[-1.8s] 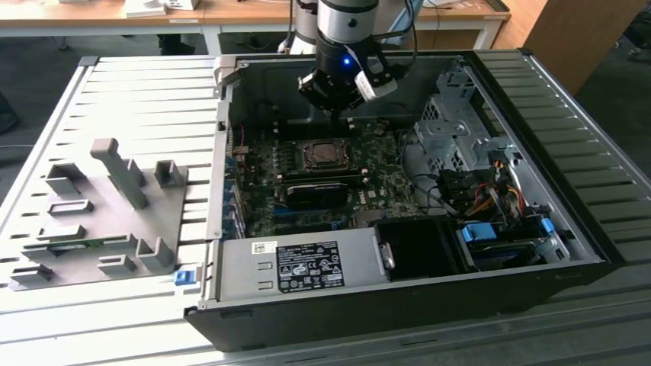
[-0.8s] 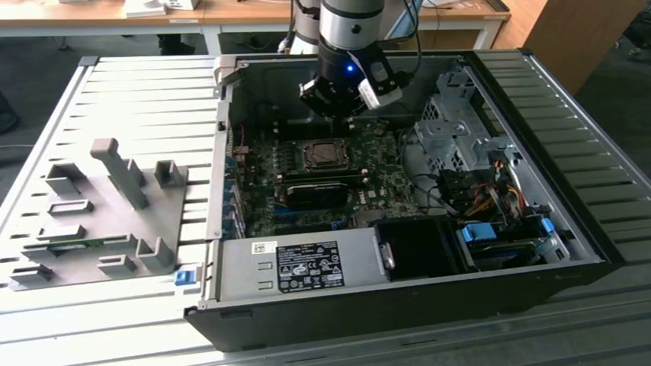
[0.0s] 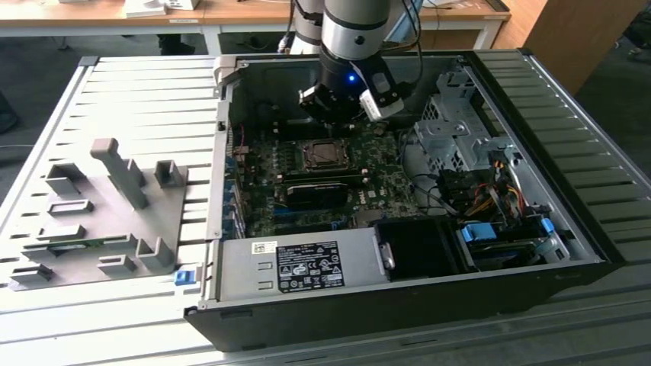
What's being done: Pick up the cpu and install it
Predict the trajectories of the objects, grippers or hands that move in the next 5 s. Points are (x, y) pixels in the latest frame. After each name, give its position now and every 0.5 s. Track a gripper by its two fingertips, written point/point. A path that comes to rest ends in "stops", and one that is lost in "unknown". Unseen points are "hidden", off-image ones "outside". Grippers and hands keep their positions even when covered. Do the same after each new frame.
gripper: (336, 140)/(335, 140) (336, 145)/(335, 145) (335, 149)/(335, 149) (335, 151)/(335, 151) (335, 154)/(335, 154) (332, 157)/(332, 157) (332, 161)/(332, 161) (329, 163)/(329, 163) (321, 165)/(321, 165) stops

